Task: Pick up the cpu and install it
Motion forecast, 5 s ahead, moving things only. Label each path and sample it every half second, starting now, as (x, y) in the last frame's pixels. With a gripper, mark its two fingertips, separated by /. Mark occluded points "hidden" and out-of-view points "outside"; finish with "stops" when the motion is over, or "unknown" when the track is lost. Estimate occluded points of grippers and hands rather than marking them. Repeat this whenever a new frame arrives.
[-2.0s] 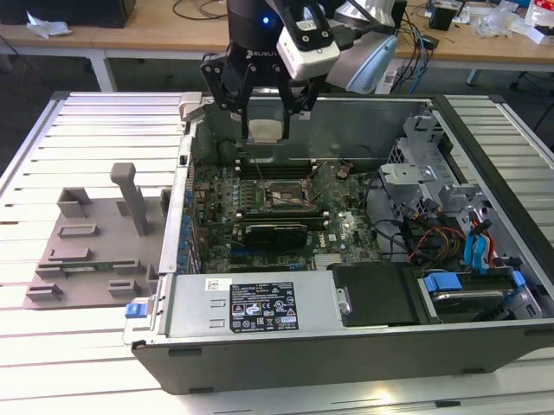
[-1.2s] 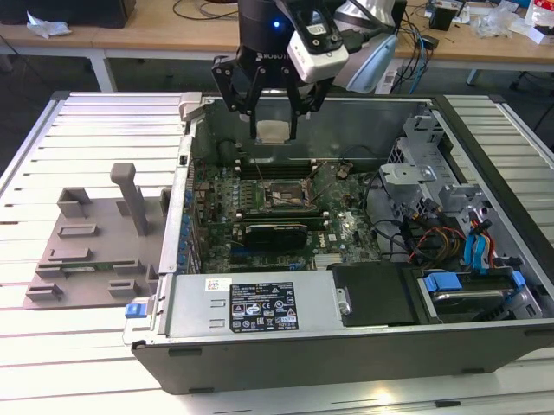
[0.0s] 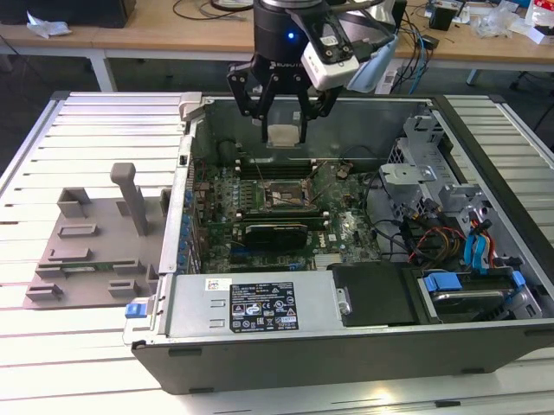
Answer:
silver square CPU: (283, 136) (290, 137) (296, 138) (298, 140) (298, 142) (298, 144) stops
gripper: (300, 140)/(268, 140) (305, 141)/(273, 141) (311, 142)/(280, 142) (313, 143)/(283, 143) (313, 145)/(282, 145) (313, 148)/(282, 148) stops

